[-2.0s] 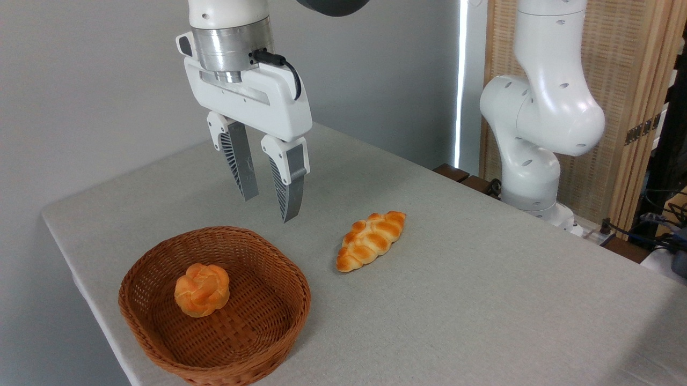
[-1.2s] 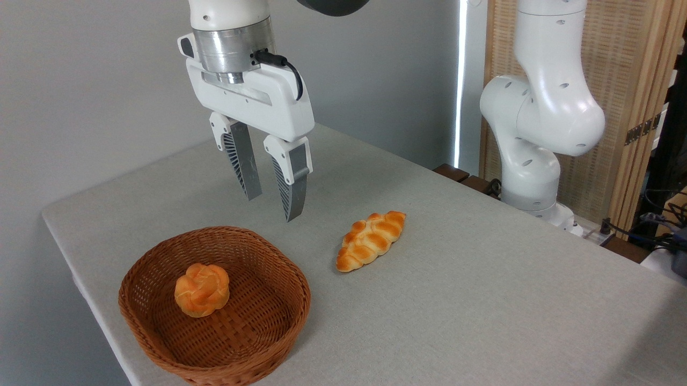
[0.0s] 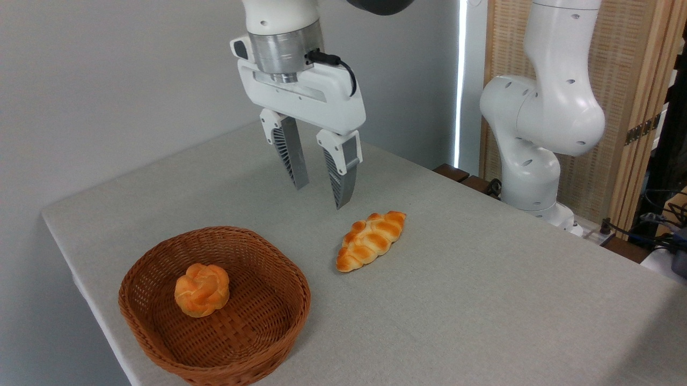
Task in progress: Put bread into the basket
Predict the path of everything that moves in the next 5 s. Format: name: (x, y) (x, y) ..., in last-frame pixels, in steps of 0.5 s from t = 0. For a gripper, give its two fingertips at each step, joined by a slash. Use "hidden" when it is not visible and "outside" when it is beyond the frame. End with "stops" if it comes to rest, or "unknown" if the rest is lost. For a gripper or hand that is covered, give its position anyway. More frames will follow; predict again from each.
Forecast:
robot gripper: (303, 187)/(343, 206) (319, 194)/(360, 213) (336, 201)/(377, 221) (343, 204)/(382, 224) (348, 205)/(386, 224) (360, 203)/(397, 221) (365, 200)/(404, 219) (366, 203)/(404, 220) (367, 205)/(404, 222) (367, 208)/(403, 224) (366, 210)/(400, 226)

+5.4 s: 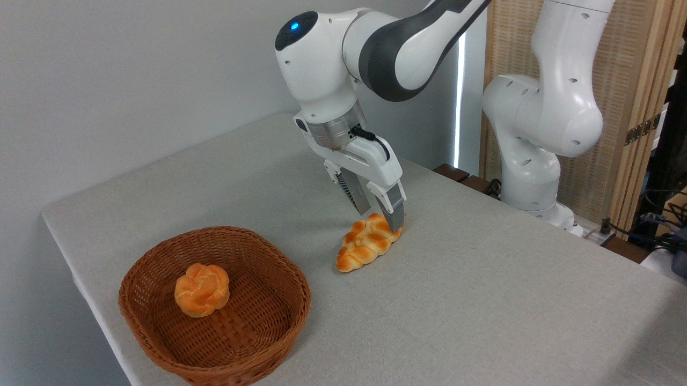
long braided bread: (370, 240) (370, 240) (371, 241) (372, 242) (371, 242) (370, 242) (368, 241) (354, 234) (320, 233) (280, 238) (238, 257)
robot gripper: (365, 212)/(398, 228) (361, 217)/(392, 234) (360, 222)/(389, 240) (362, 227)/(389, 244) (364, 227)/(385, 242) (365, 229)/(382, 241) (365, 228)/(378, 236) (352, 220)/(363, 227) (323, 218)/(333, 227) (286, 223)/(295, 232) (247, 241)/(255, 251)

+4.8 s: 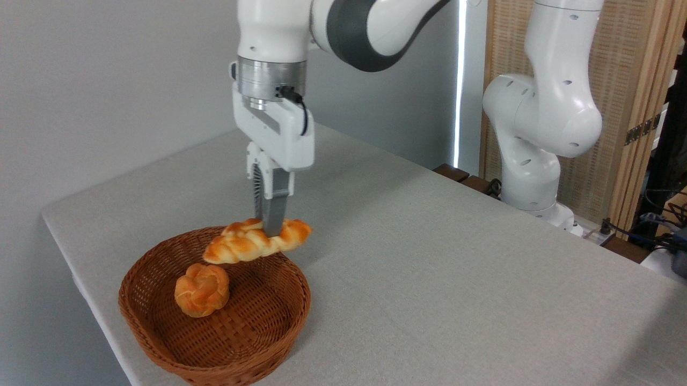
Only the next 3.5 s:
long braided bread: (255, 241) (218, 277) (215, 284) (215, 288) (217, 296) (218, 306) stops
robot gripper: (264, 226)/(273, 236) (228, 259)/(235, 270) (224, 264)/(233, 279) (222, 265)/(236, 284) (218, 262)/(236, 285) (213, 256)/(235, 282) (234, 220)/(261, 244) (255, 183)/(287, 205)

